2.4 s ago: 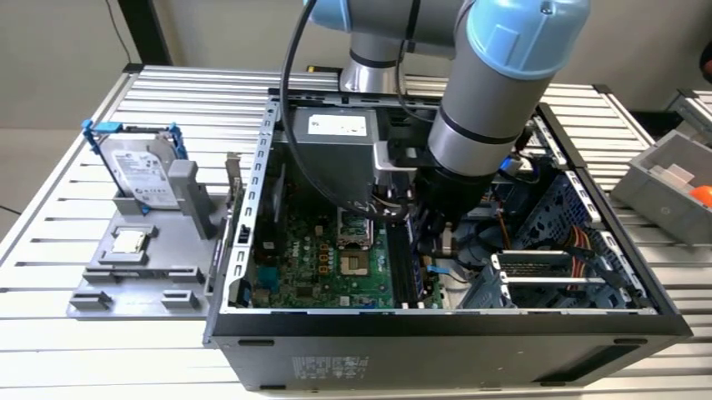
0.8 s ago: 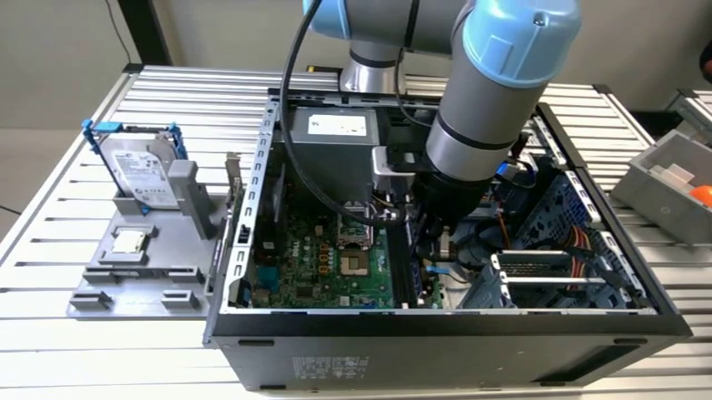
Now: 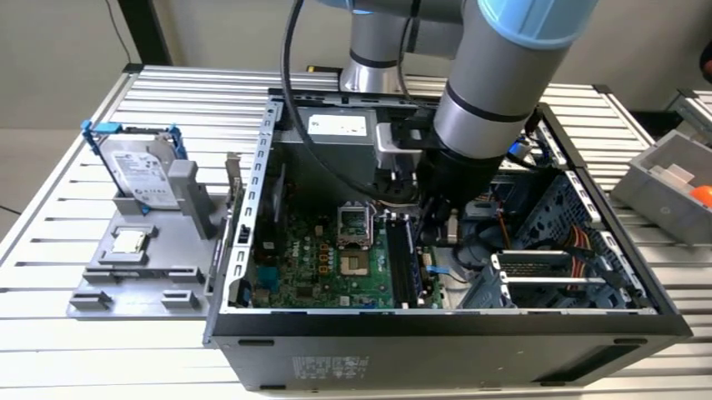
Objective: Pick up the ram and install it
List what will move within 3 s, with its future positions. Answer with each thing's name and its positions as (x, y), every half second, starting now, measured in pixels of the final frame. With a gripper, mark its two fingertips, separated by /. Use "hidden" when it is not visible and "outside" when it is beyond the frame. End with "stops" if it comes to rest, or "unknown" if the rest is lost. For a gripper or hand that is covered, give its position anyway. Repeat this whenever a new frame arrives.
gripper: (421, 241)/(421, 241) (423, 235)/(423, 235) (423, 232)/(423, 232) stops

